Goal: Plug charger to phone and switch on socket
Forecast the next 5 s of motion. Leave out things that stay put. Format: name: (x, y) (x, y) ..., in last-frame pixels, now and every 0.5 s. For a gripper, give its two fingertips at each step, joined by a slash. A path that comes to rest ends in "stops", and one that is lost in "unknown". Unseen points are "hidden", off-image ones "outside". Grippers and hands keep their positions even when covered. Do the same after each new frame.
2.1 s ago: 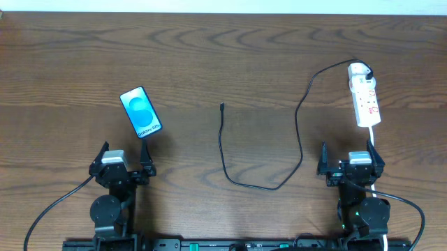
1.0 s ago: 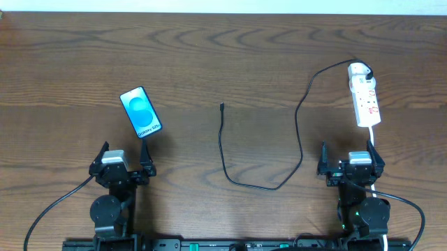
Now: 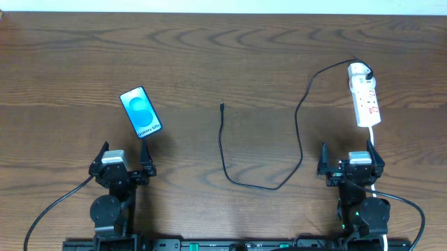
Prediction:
robot's left gripper: (110, 144)/(144, 142) (110, 144)/(144, 142) (110, 144)/(144, 142) (110, 144)/(144, 142) (110, 144)/(144, 142) (110, 144)/(144, 142) (110, 144)/(144, 142) (110, 144)/(144, 142) (109, 145)/(144, 142) (103, 141)/(141, 140) (95, 132)/(135, 129)

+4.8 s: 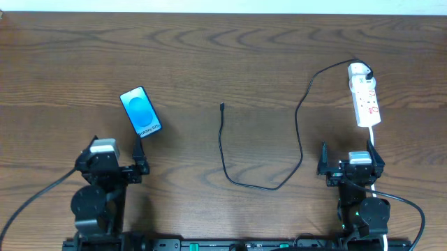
blue-screen smartphone: (141, 112) (141, 112) (141, 112) (141, 112) (141, 112) (141, 112) (141, 112) (141, 112) (141, 113) (140, 116) (147, 124)
robot's left gripper: (100, 138)/(138, 136) (91, 126)/(131, 122) (95, 110)/(133, 105) (109, 89)/(143, 84) (124, 98)/(154, 93) (122, 108)/(148, 95) (126, 113)/(150, 99) (128, 115)/(151, 100) (128, 117)/(152, 102) (131, 123)/(152, 110) (139, 136)/(160, 124)

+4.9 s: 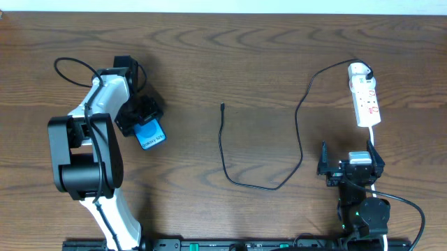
blue-screen smartphone: (144, 123) (160, 128) (158, 126) (157, 125) (157, 125) (164, 121) (176, 115) (189, 109) (199, 95) (208, 91) (211, 90)
robot's left gripper: (136, 133)/(157, 120) (150, 136)/(172, 125) (146, 130)/(171, 118) (144, 128)/(170, 117) (147, 127)/(167, 117) (149, 132)/(170, 121) (164, 120)/(183, 106) (185, 113)/(199, 94) (201, 102)/(206, 78) (209, 103)/(211, 76) (212, 104)/(213, 75)

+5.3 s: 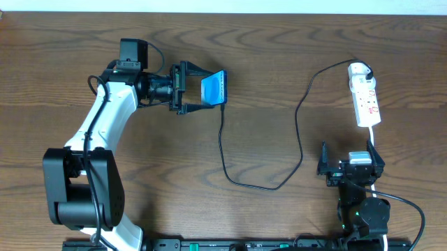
blue-screen smartphone: (212, 89) (212, 87) (212, 83) (211, 81) (211, 81) (203, 79) (212, 84) (221, 86) (225, 89) (228, 90) (229, 91)
robot's left gripper: (212, 104)/(212, 75) (212, 103)/(212, 76) (212, 94)/(212, 66) (212, 94)/(212, 66) (212, 94)/(212, 65) (207, 92)/(207, 65) (214, 95)/(217, 70) (221, 99)/(225, 73) (225, 101)/(231, 76) stops
robot's right gripper: (325, 142)/(366, 140) (321, 142)/(361, 140) (311, 143)/(349, 135) (304, 119)/(340, 108) (305, 89)/(330, 77) (292, 91)/(311, 81) (247, 92)/(266, 83) (226, 100)/(246, 92) (228, 96)/(239, 92) (228, 96)/(239, 93) (232, 93)/(235, 93)

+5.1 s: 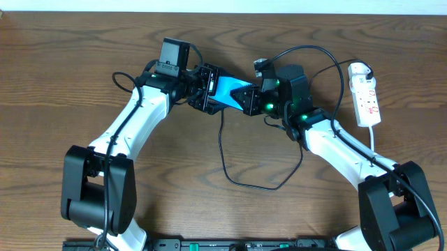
blue-screen smartphone: (230, 91) (239, 84) (254, 73) (258, 63) (246, 56) (243, 55) (241, 54) (239, 53) (237, 52) (235, 51) (233, 48)
robot's left gripper: (227, 102)/(232, 77) (227, 100)/(232, 75) (225, 96)/(233, 70) (226, 72)/(239, 52) (226, 50)/(235, 29) (230, 50)/(234, 28) (234, 51)/(237, 31) (235, 53)/(238, 37) (236, 52)/(237, 42) (235, 46)/(235, 45) (232, 43)/(232, 42)
robot's right gripper: (232, 93)/(234, 93) (233, 89)/(233, 89) (254, 72)/(254, 73) (255, 60)/(255, 60) (243, 57)/(243, 57) (239, 56)/(239, 56) (236, 55)/(236, 55) (233, 57)/(233, 57) (233, 57)/(233, 57) (231, 56)/(232, 61) (223, 62)/(227, 74)

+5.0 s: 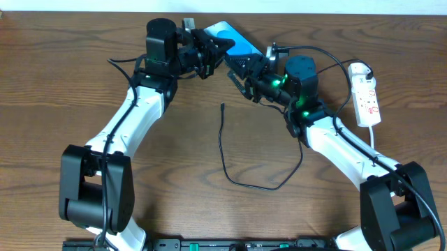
blue-screen smartphone: (233, 48) (210, 44) (188, 41) (173, 39) (170, 39) (167, 38) (168, 39) (170, 40) (174, 41) (186, 39) (198, 38)
black charging cable: (297, 129) (297, 129) (297, 129) (297, 129) (297, 129) (297, 129) (296, 127) (295, 123) stops
robot's left gripper: (232, 43)/(232, 42) (208, 55)/(209, 54) (184, 48)/(185, 47) (171, 37)/(171, 37) (166, 36)/(166, 36) (166, 37)/(166, 36) (166, 37)/(166, 36) (166, 37)/(166, 37) (176, 40)/(176, 40) (179, 42)/(179, 41) (192, 41)/(192, 40)
robot's right gripper: (223, 62)/(227, 74) (239, 72)/(250, 82) (238, 88)/(248, 92) (221, 93)/(231, 97) (219, 112)/(227, 115) (216, 111)/(223, 113) (218, 112)/(218, 112) (223, 102)/(223, 102) (215, 88)/(215, 88) (214, 95)/(214, 95) (217, 99)/(217, 99)

